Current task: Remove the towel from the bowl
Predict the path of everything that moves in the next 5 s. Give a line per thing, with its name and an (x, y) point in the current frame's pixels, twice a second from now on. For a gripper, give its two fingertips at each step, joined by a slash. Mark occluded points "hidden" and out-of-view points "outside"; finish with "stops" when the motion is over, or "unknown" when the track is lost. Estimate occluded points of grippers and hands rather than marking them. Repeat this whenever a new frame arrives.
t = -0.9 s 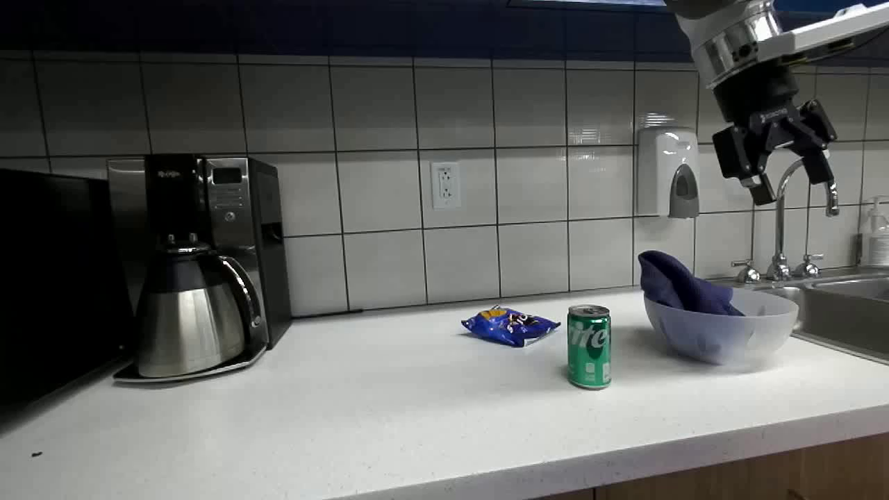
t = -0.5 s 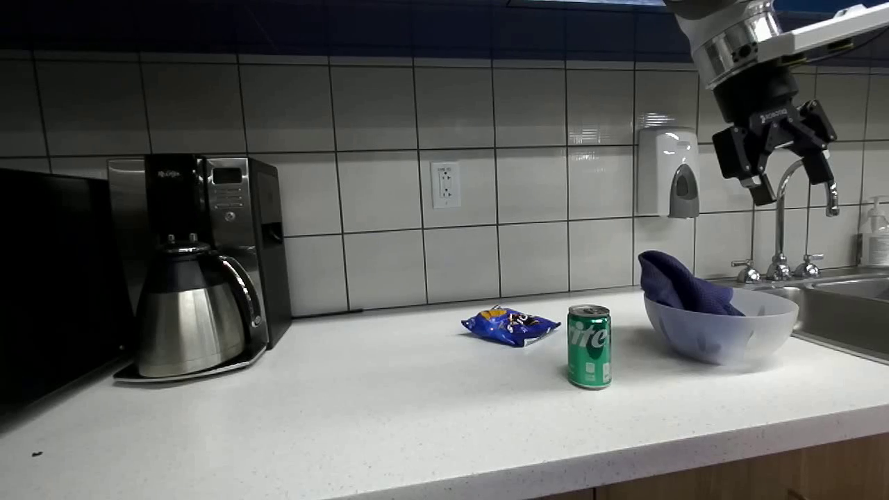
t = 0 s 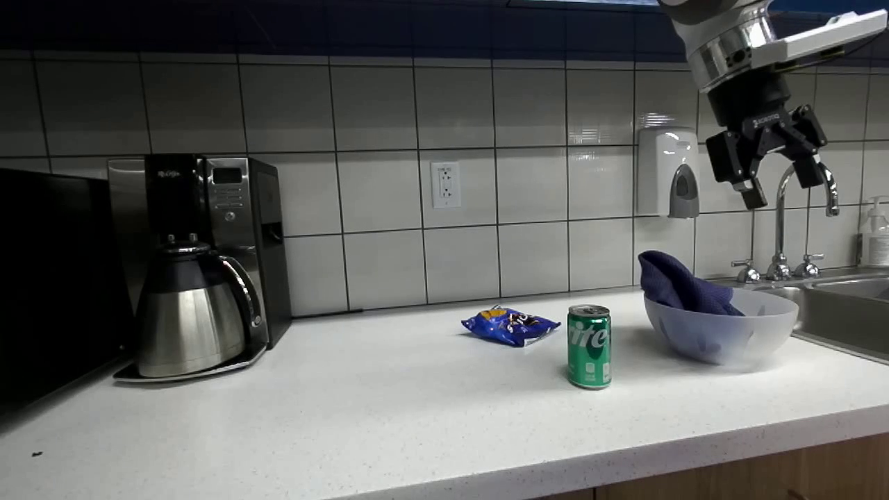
dark blue towel: (690, 303) (690, 303) (690, 303) (690, 303) (690, 303) (689, 305) (692, 307) (695, 309) (694, 304) (683, 290) (658, 262)
gripper: (809, 187)/(762, 207) (768, 220)/(724, 239) (726, 243)/(683, 259) (710, 253)/(664, 268) (696, 266)/(650, 279) (701, 271)/(656, 285) (704, 280)/(664, 292) (692, 293)/(678, 298) (691, 288)/(688, 290) (679, 267)/(676, 268) (647, 237)/(644, 238)

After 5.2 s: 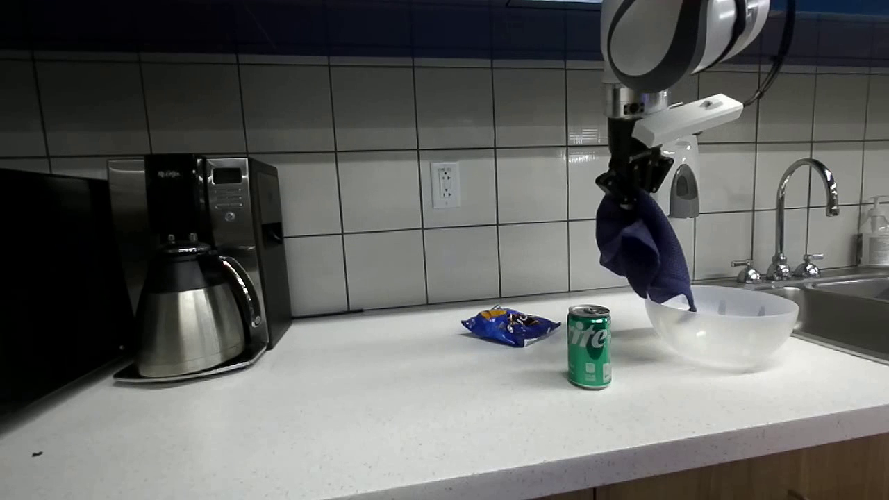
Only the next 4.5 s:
dark blue towel: (645, 247) (618, 238) (574, 247) (525, 250) (497, 272) (487, 308) (508, 355) (526, 381) stops
gripper: (635, 220)/(632, 221) (609, 212)/(606, 213) (568, 219)/(565, 220) (516, 219)/(514, 220) (478, 230)/(475, 232) (475, 271)/(472, 272) (490, 316)/(486, 317) (519, 336)/(503, 342) (543, 302)/(501, 320) (560, 258)/(512, 278)

